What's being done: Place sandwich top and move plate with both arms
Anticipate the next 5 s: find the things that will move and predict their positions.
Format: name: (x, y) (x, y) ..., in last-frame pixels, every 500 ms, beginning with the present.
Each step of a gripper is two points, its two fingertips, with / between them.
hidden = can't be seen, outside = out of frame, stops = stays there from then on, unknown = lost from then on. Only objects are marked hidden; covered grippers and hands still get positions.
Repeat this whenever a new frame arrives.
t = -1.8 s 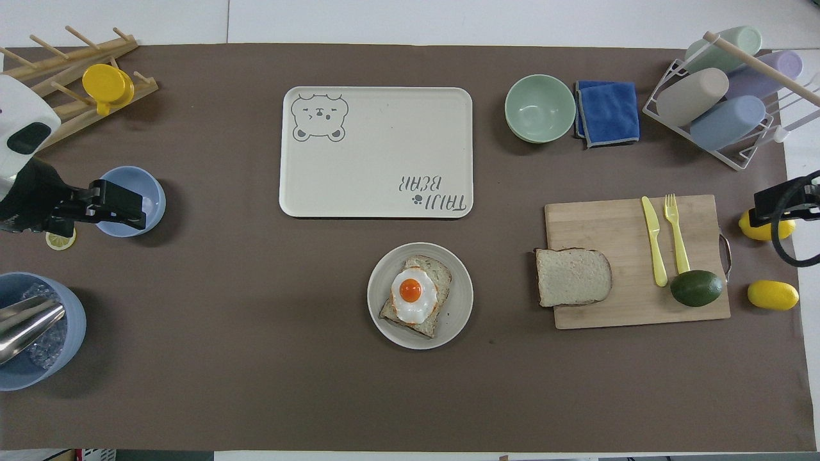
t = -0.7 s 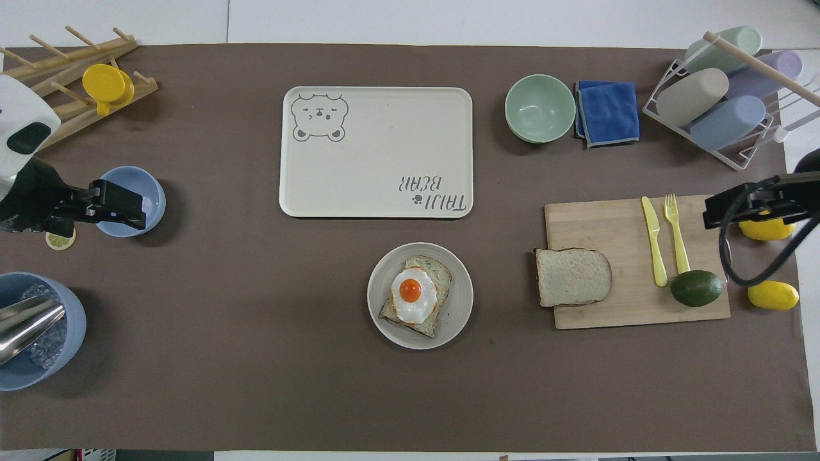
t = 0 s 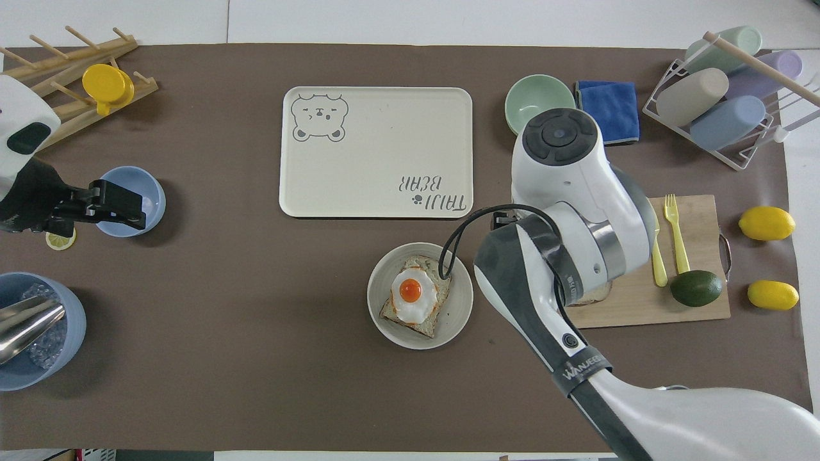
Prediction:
plain bread slice: (573, 277) (573, 277) (573, 277) (573, 277) (573, 277) (545, 267) (476, 268) (429, 281) (415, 291) stops
robot's right gripper: (565, 235)/(513, 237) (557, 260)/(510, 266) (565, 270)/(520, 277) (568, 276)/(529, 283) (554, 281)/(541, 284) (532, 276)/(528, 276) (459, 274)/(455, 275) (400, 292)/(396, 293) (398, 304)/(385, 306) (423, 281)/(388, 284) (602, 214)/(540, 210)

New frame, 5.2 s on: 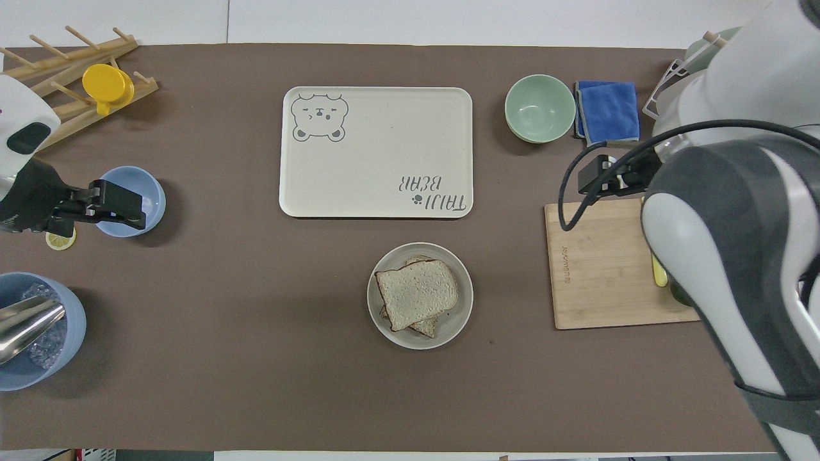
robot's left gripper: (138, 220)/(69, 228) (138, 220)/(69, 228) (138, 220)/(69, 228) (147, 221)/(78, 228) (246, 254)/(187, 254) (340, 289)/(292, 287) (361, 294)/(318, 294) (370, 295)/(335, 296) (377, 294)/(349, 296) (372, 295)/(358, 295) (369, 296)/(367, 296)
robot's right gripper: (666, 202)/(598, 195) (772, 215)/(697, 206) (774, 216)/(698, 210) (795, 214)/(717, 216) (804, 224)/(727, 227) (818, 224)/(740, 225) outside/(746, 225) outside/(747, 222) outside/(747, 218) stops

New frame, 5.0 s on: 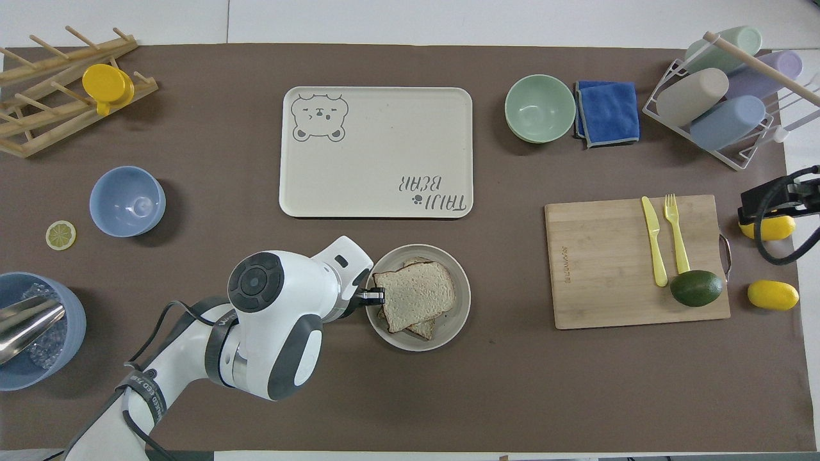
plain bread slice: (414, 296) (410, 282) (388, 224) (367, 156) (369, 147) stops
round white plate: (418, 297) (413, 286) (393, 229) (372, 162) stops
bread slice with fried egg: (414, 300) (409, 287) (389, 231) (369, 163) stops
robot's left gripper: (369, 296)/(367, 297) (363, 288)/(362, 288) (336, 233)/(334, 233) (319, 166)/(318, 166) (324, 152)/(322, 153) (324, 157)/(320, 158) (297, 124)/(261, 135) (180, 124)/(123, 132) (114, 190)/(46, 199) (138, 226)/(72, 232) (125, 229)/(57, 234)

